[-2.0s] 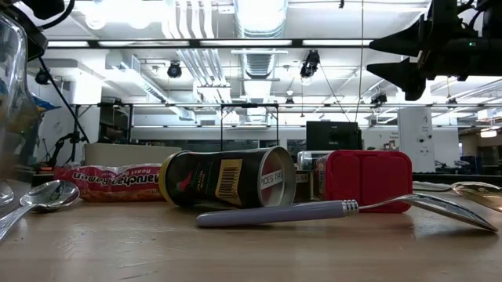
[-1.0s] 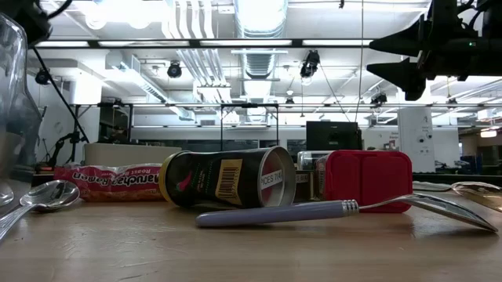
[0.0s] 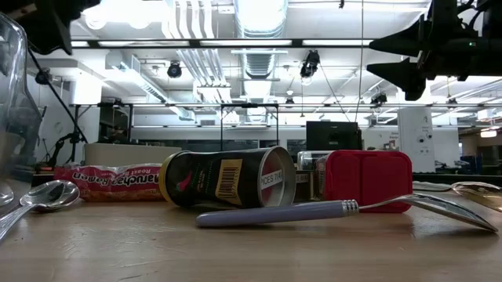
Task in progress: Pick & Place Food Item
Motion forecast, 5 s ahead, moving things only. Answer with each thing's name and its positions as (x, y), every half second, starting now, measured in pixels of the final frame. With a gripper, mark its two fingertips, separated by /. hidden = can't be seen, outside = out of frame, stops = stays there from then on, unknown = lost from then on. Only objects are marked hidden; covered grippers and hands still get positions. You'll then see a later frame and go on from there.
red Maruchan ramen packet: (116, 183) (116, 183) (116, 183) (116, 183) (118, 182) (125, 179) (125, 179) (124, 179) (132, 172) (134, 169) (136, 129)
robot's left gripper: (26, 76)/(72, 53) (62, 102)/(98, 83) (94, 127)/(126, 117) (91, 157)/(128, 153) (87, 176)/(126, 175) (96, 191)/(135, 186) (109, 188)/(128, 185) (118, 184)/(122, 183) (134, 160)/(138, 159) (139, 156)/(140, 155) (148, 137)/(149, 136)

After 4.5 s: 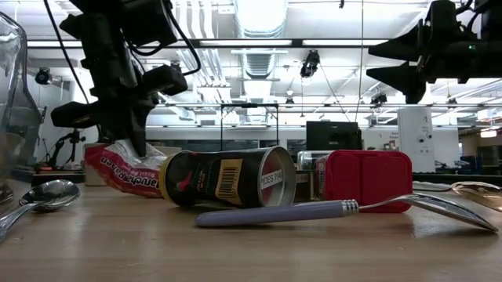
red Maruchan ramen packet: (134, 169) (136, 129) (138, 89) (80, 55) (33, 28) hidden hidden hidden hidden hidden hidden
robot's left gripper: (139, 156)/(140, 155) (148, 137)/(149, 136) (146, 68)/(147, 67) (106, 16)/(107, 16) outside outside outside outside outside outside outside

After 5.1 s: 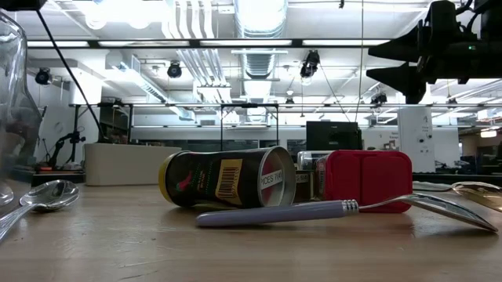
robot's left gripper: outside (13, 53)/(62, 38) (124, 85)/(150, 72) (194, 95)/(216, 83) (216, 146)/(241, 140) (221, 158)/(246, 154) (226, 174)/(250, 169) (232, 181)/(254, 172) (239, 179)/(248, 175) (243, 177)/(243, 177) (246, 161)/(246, 161)

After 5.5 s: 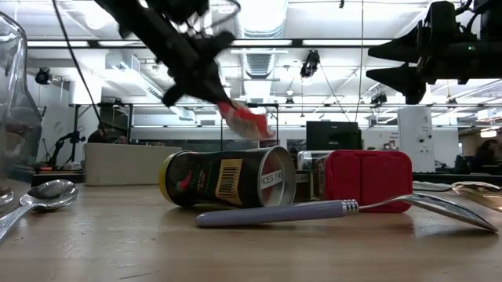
red and white snack pouch: (246, 121) (209, 78) (175, 86) (160, 70) (111, 54) (63, 38) (14, 22) hidden hidden hidden hidden
robot's left gripper: (229, 105)/(229, 105) (187, 61)/(187, 61) (156, 62)/(156, 62) (139, 35)/(139, 35) outside outside outside outside outside outside outside

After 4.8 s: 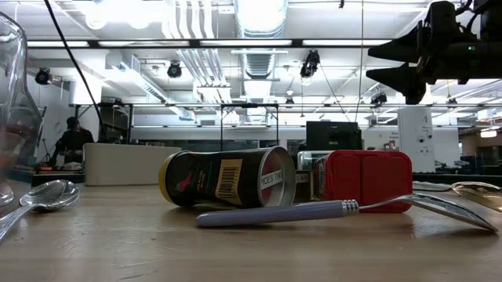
robot's left gripper: outside outside (65, 30)/outside (162, 82)/(187, 60) (196, 122)/(225, 103) (212, 142)/(242, 127) (211, 154)/(241, 142) (207, 172)/(237, 161) (208, 178)/(238, 167) (206, 179)/(236, 169) (209, 194)/(240, 182)

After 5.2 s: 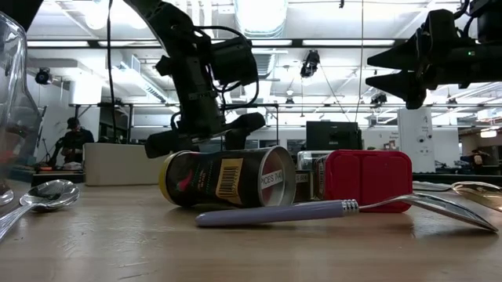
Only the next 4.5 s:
orange spice bottle with black cap: hidden hidden hidden hidden (166, 88) (137, 110) (128, 131) (126, 135) (123, 143) (120, 152)
robot's left gripper: (211, 192)/(238, 182) (217, 190)/(235, 183) (220, 169)/(237, 162) (213, 105)/(226, 99) (168, 82)/(177, 83) (143, 106)/(150, 110) (135, 133)/(142, 137) (133, 134)/(142, 138) (125, 146)/(134, 150) (124, 155)/(133, 158)

